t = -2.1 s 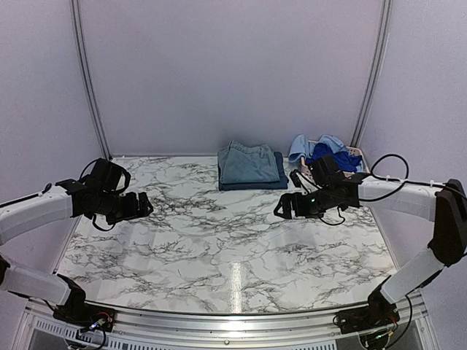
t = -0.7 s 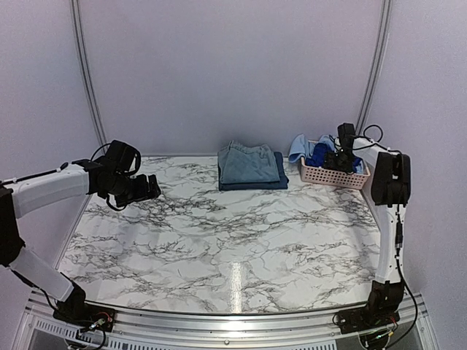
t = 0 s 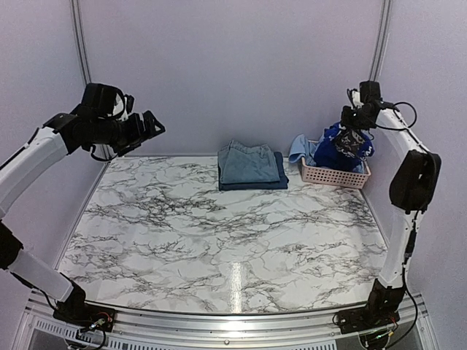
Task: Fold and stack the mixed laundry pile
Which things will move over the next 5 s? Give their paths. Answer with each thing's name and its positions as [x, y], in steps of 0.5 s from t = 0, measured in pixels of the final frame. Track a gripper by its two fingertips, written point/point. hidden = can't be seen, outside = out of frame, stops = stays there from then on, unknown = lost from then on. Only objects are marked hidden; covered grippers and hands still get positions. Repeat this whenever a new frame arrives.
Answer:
dark blue t-shirt: [343, 148] [285, 158] [245, 181] [234, 224] [223, 268] [223, 269] [224, 246] [226, 204] [218, 209] [202, 253] [201, 256]
robot's left gripper: [140, 143]/[164, 130] [152, 96]/[163, 65] [115, 80]/[112, 41] [139, 229]/[158, 217] [146, 275]/[166, 274] [147, 267]/[166, 265] [163, 257]/[163, 257] [147, 174]/[147, 174] [121, 138]/[121, 138] [131, 181]/[131, 181] [131, 180]/[131, 180]
robot's right gripper: [343, 123]/[343, 123] [313, 86]/[313, 86] [250, 107]/[252, 108] [280, 205]/[299, 202] [229, 209]/[247, 200] [207, 229]/[222, 216] [219, 214]/[219, 213] [285, 145]/[285, 145] [329, 161]/[349, 170] [283, 209]/[301, 208] [253, 232]/[273, 223]

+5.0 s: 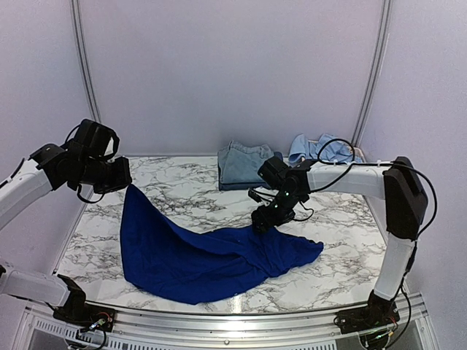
dark blue t-shirt: [201, 256] [211, 237] [241, 161] [249, 130] [245, 204] [274, 258] [274, 258] [274, 258] [265, 255] [236, 246] [236, 246]
robot's left gripper: [130, 180]/[130, 180] [126, 155]/[126, 155] [113, 77]/[113, 77] [56, 14]/[56, 14] [123, 99]/[126, 98] [114, 153]/[139, 144] [165, 209]/[178, 207] [187, 215]/[190, 215] [172, 208]/[172, 208] [148, 184]/[150, 184] [132, 202]/[144, 197]
robot's right gripper: [254, 232]/[271, 225] [280, 175]/[280, 175] [348, 72]/[348, 72] [420, 30]/[420, 30] [329, 98]/[334, 98] [304, 156]/[329, 157] [285, 217]/[304, 216] [248, 261]/[261, 257] [210, 266]/[219, 263] [171, 231]/[184, 230] [269, 231]/[283, 233]

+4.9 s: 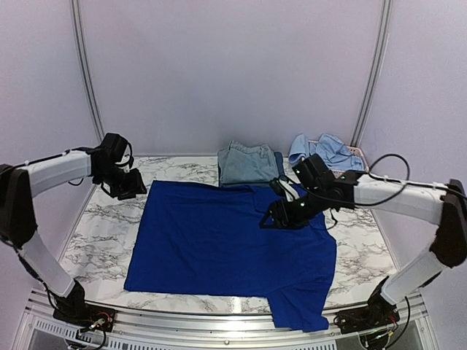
robot's left gripper: [135, 196]/[145, 192] [123, 245]/[137, 238] [119, 257]/[133, 249] [118, 272]/[131, 263] [117, 276]/[130, 267] [117, 274]/[131, 265] [117, 274]/[131, 266] [116, 286]/[127, 281] [123, 291]/[130, 288] [131, 281]/[131, 281] [131, 250]/[131, 250]
robot's right gripper: [260, 225]/[274, 226] [304, 272]/[320, 276] [316, 294]/[333, 297] [324, 300]/[329, 301] [319, 296]/[321, 296] [307, 292]/[315, 293] [315, 299]/[317, 300] [316, 300]/[316, 300] [314, 299]/[314, 299] [312, 290]/[312, 290] [315, 262]/[315, 262]

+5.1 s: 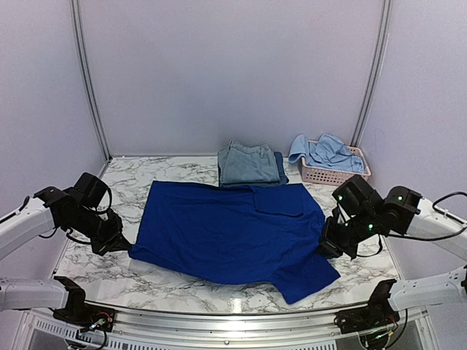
dark blue t-shirt: [236, 235] [234, 224] [233, 222] [233, 222] [233, 222] [233, 222] [233, 222] [233, 222] [233, 222] [233, 223] [232, 228]
robot's left gripper: [130, 247]/[130, 247] [130, 232]/[130, 232] [134, 227]/[134, 227] [139, 221]/[139, 221] [123, 233]/[134, 224] [121, 255]/[132, 247] [129, 254]/[140, 247] [131, 249]/[139, 244] [135, 244]/[141, 241] [137, 244]/[137, 244] [131, 253]/[131, 253]
robot's right gripper: [316, 250]/[316, 250] [318, 219]/[318, 219] [314, 218]/[314, 218] [308, 218]/[309, 219] [322, 215]/[337, 222] [323, 242]/[336, 246] [322, 248]/[332, 250] [323, 249]/[329, 251] [323, 249]/[328, 251] [326, 251]/[326, 251] [330, 263]/[330, 263]

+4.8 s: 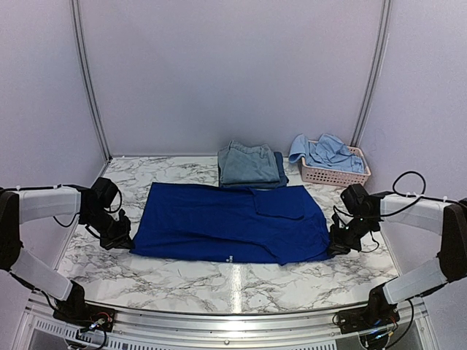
robot's left gripper: [133, 247]/[133, 247] [125, 254]/[134, 250] [174, 230]/[185, 228] [242, 252]/[250, 254] [257, 266]/[265, 269] [264, 266]/[272, 269] [267, 276]/[274, 280] [272, 277]/[280, 282] [277, 272]/[281, 274] [280, 264]/[280, 264] [263, 232]/[263, 232]
robot's right gripper: [329, 253]/[329, 253] [324, 259]/[336, 264] [321, 249]/[329, 252] [324, 262]/[330, 264] [322, 251]/[328, 253] [323, 260]/[325, 261] [323, 255]/[324, 255] [324, 256]/[324, 256] [323, 253]/[323, 253] [321, 244]/[321, 244] [312, 221]/[312, 221]

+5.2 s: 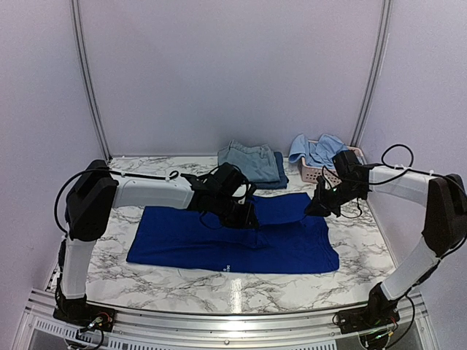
robot's left gripper: [254, 226]/[257, 226] [194, 217]/[211, 214] [155, 252]/[169, 249] [135, 276]/[147, 271] [164, 232]/[179, 228] [208, 215]/[222, 214] [209, 216]/[224, 215] [210, 216]/[224, 215] [209, 216]/[224, 215] [192, 219]/[206, 217] [185, 217]/[201, 215]
robot's right gripper: [304, 211]/[306, 213] [301, 210]/[309, 215] [299, 253]/[307, 256] [305, 266]/[313, 269] [296, 234]/[303, 237] [297, 224]/[303, 226] [300, 222]/[307, 225] [303, 228]/[304, 228] [295, 204]/[295, 204] [290, 178]/[290, 178] [290, 192]/[299, 197]

